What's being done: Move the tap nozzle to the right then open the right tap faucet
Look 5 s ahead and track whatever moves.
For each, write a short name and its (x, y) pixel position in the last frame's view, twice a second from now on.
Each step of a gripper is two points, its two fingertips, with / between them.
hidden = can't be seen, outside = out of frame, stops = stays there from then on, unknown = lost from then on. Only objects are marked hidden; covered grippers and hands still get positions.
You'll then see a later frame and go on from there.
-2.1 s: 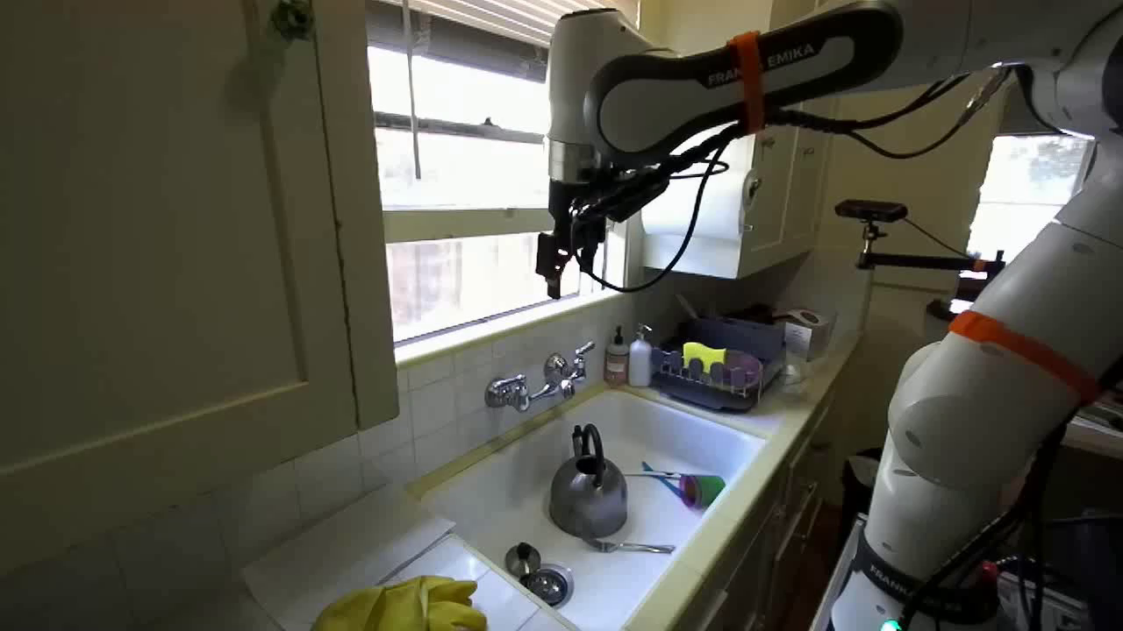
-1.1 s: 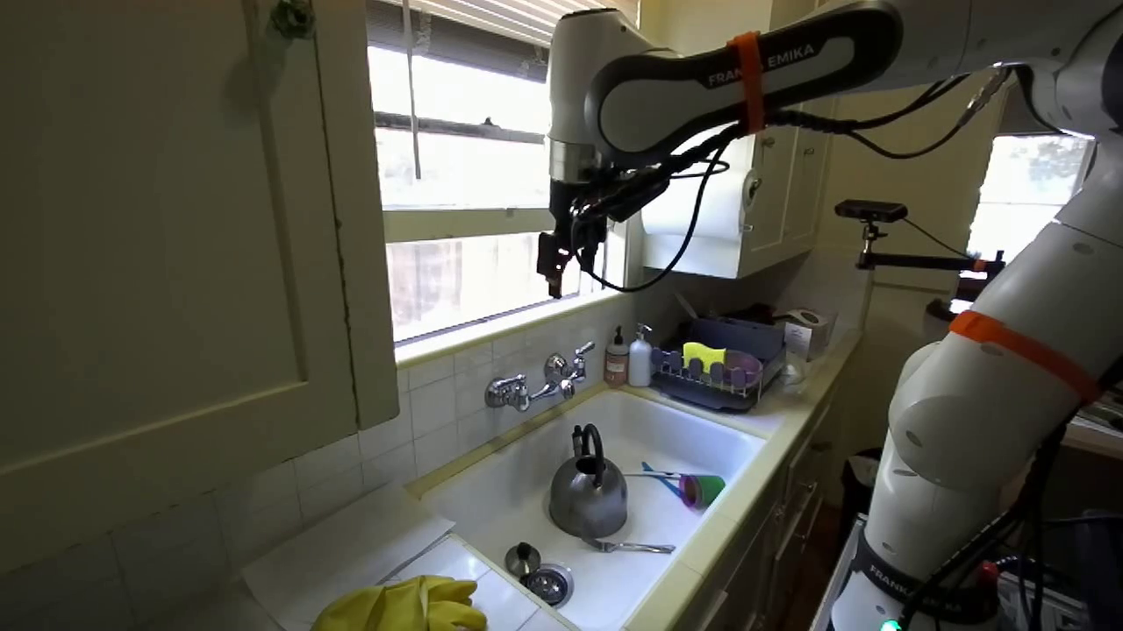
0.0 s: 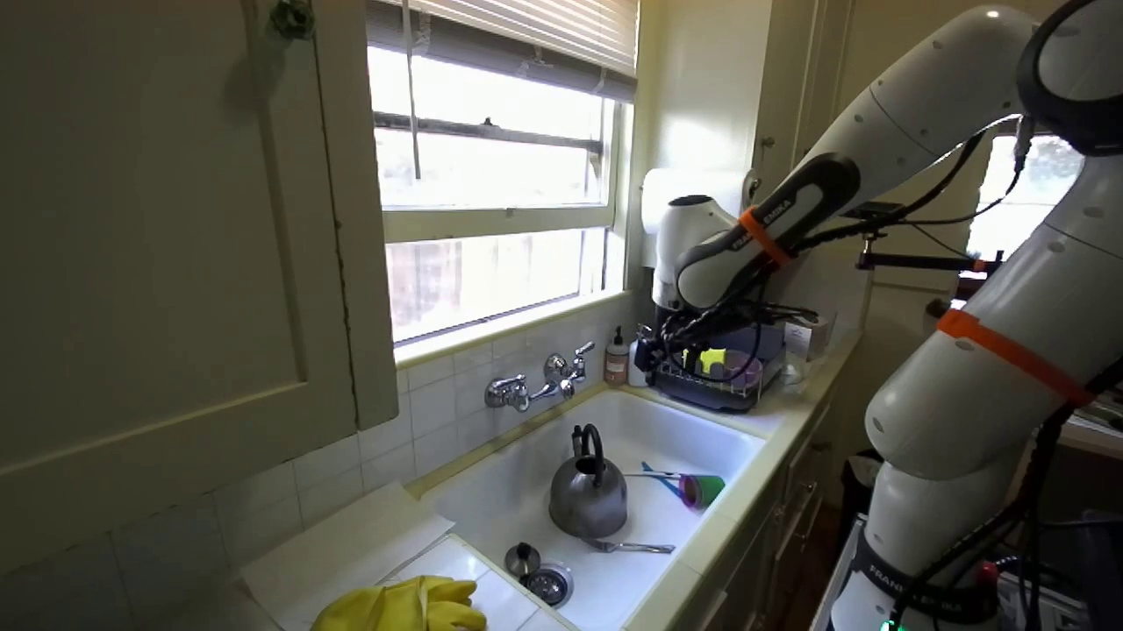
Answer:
gripper: (687, 370)/(651, 383) (709, 392)/(673, 399) (708, 394)/(672, 401) (694, 390)/(658, 397) (661, 410)/(628, 416) (653, 423)/(621, 428) (646, 415)/(616, 421) (626, 417)/(596, 424) (622, 427)/(592, 433) (615, 438)/(593, 442) (610, 433)/(588, 436)

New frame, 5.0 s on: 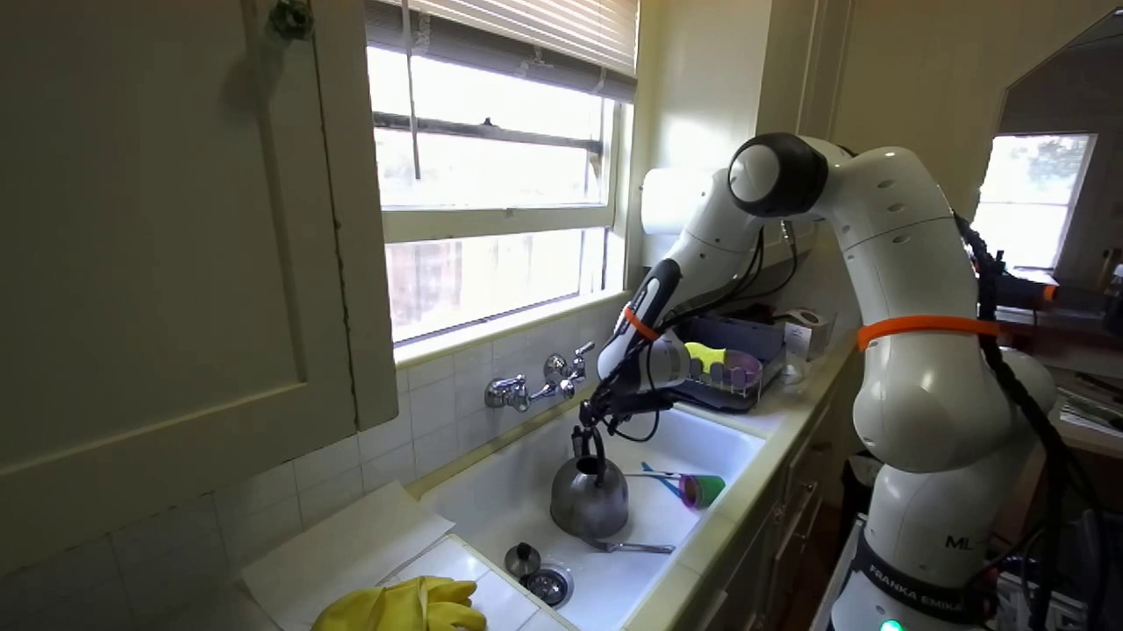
gripper: (610, 433)/(588, 436) (597, 435)/(589, 436) (601, 436)/(585, 439) (596, 439)/(589, 441) (602, 436)/(596, 439) (605, 434)/(601, 439) stops

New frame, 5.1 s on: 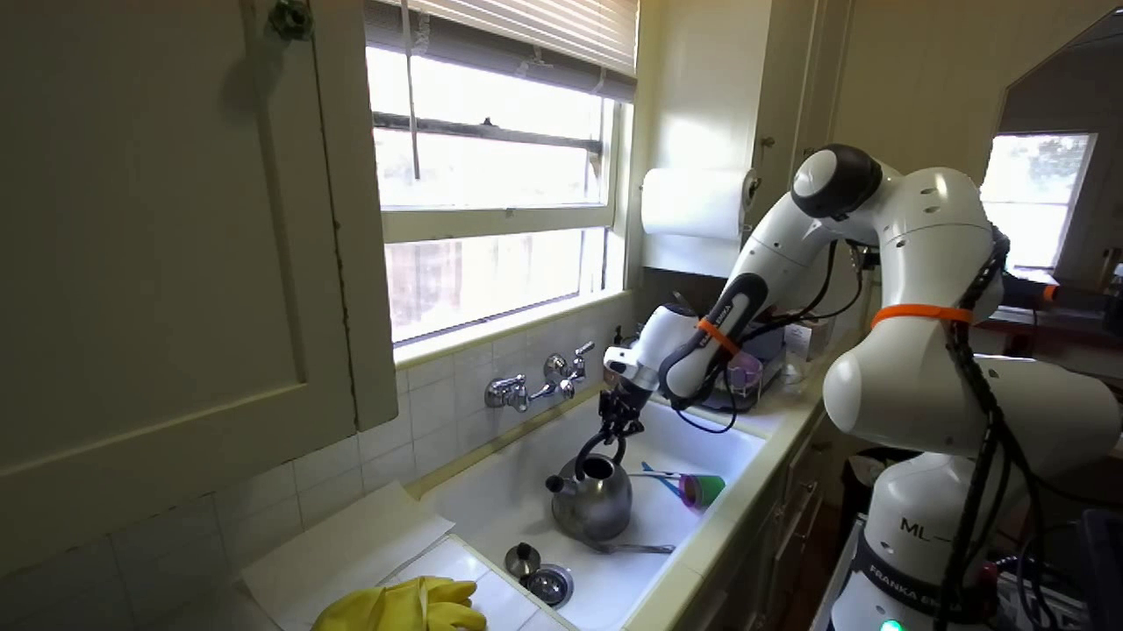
gripper: (602, 438)/(607, 444) (597, 435)/(603, 441) (590, 432)/(597, 440) (582, 408)/(600, 431) (602, 381)/(618, 409) (635, 347)/(642, 375) (649, 353)/(645, 379) (646, 365)/(629, 385) (639, 372)/(611, 385) (616, 368)/(583, 375) (597, 369)/(563, 372)

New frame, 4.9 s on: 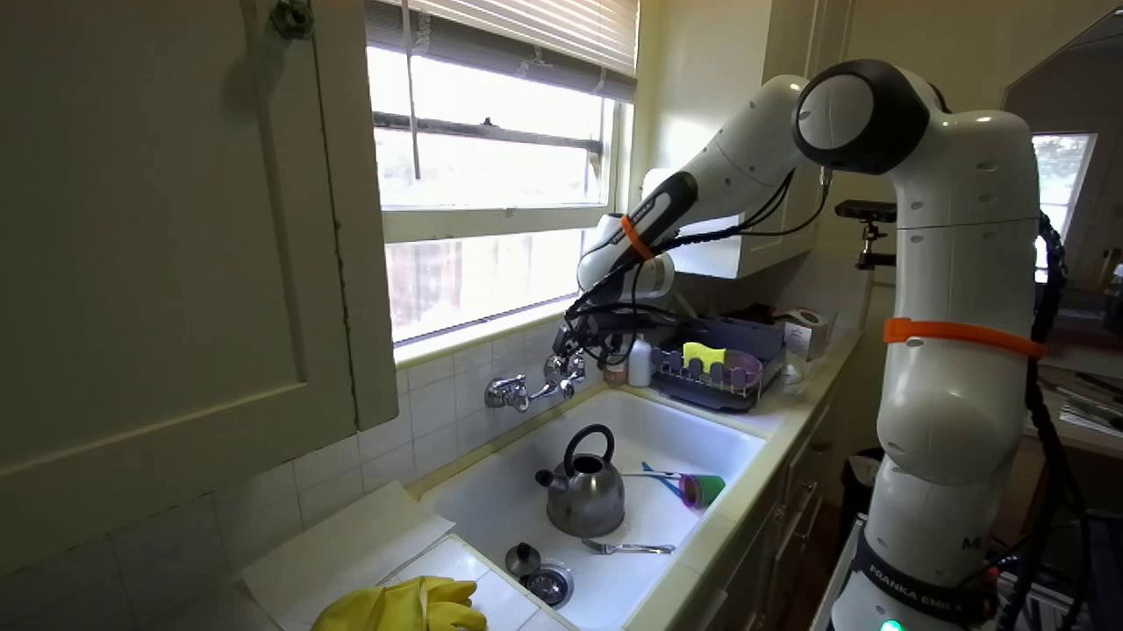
chrome tap nozzle: (556, 387) (556, 387) (556, 387) (560, 385) (565, 381) (570, 379) stops
gripper: (599, 368)/(565, 371) (598, 378)/(564, 383) (597, 379)/(565, 385) (596, 383)/(564, 391) (601, 387)/(571, 397) (618, 385)/(589, 396) (627, 386)/(598, 397) (625, 384)/(598, 395) (623, 372)/(598, 381) (637, 347)/(608, 352) (648, 337)/(617, 339)

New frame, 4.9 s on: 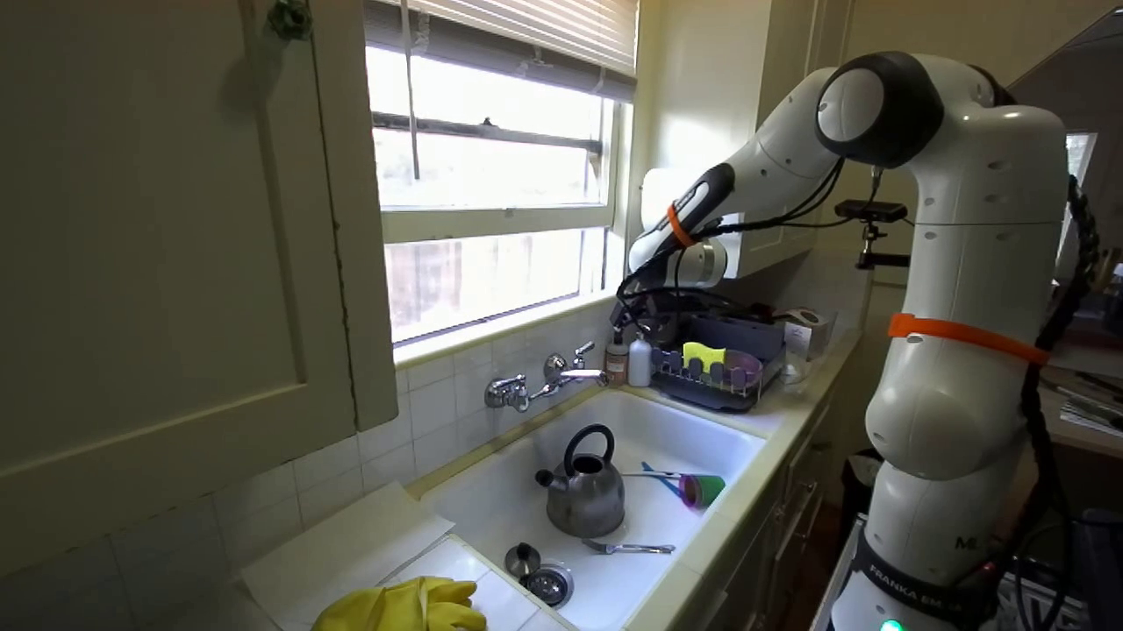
gripper: (650, 337)/(619, 339) (648, 337)/(617, 338) (633, 331)/(602, 331) (617, 334)/(587, 335) (609, 335)/(581, 338) (610, 342)/(583, 345) stops

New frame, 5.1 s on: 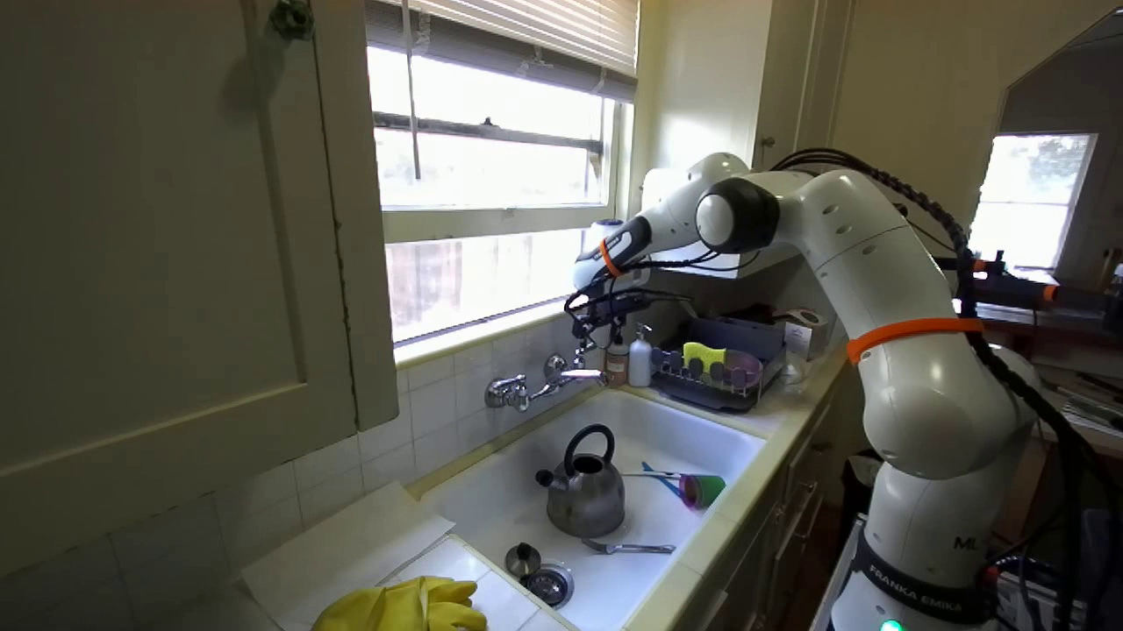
gripper: (613, 340)/(586, 349) (613, 339)/(587, 349) (614, 338)/(588, 349) (618, 339)/(592, 351) (627, 339)/(600, 349) (647, 339)/(620, 348) (640, 347)/(613, 355) (629, 356)/(600, 360) stops

